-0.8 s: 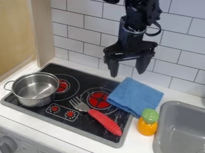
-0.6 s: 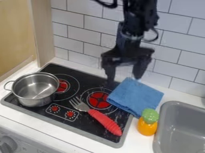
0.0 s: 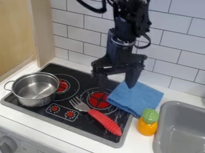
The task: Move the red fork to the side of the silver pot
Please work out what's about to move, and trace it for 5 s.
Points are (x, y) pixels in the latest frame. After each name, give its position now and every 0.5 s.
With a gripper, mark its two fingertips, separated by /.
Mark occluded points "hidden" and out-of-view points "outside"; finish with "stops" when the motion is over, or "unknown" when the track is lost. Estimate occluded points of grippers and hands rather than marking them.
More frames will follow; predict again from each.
red-handled fork: (98, 117) (98, 117) (98, 117) (99, 116) (100, 115) (101, 109) (108, 87) (101, 66) (94, 70) (87, 74) (79, 78)
black robot gripper: (103, 92)/(130, 88) (91, 110)/(116, 101) (87, 124)/(109, 112) (92, 126)/(110, 117) (96, 124)/(109, 116) (97, 117)/(110, 110) (104, 94)/(116, 87) (99, 73)/(109, 67) (92, 77)/(102, 71) (86, 81)/(94, 75) (79, 84)/(86, 79)

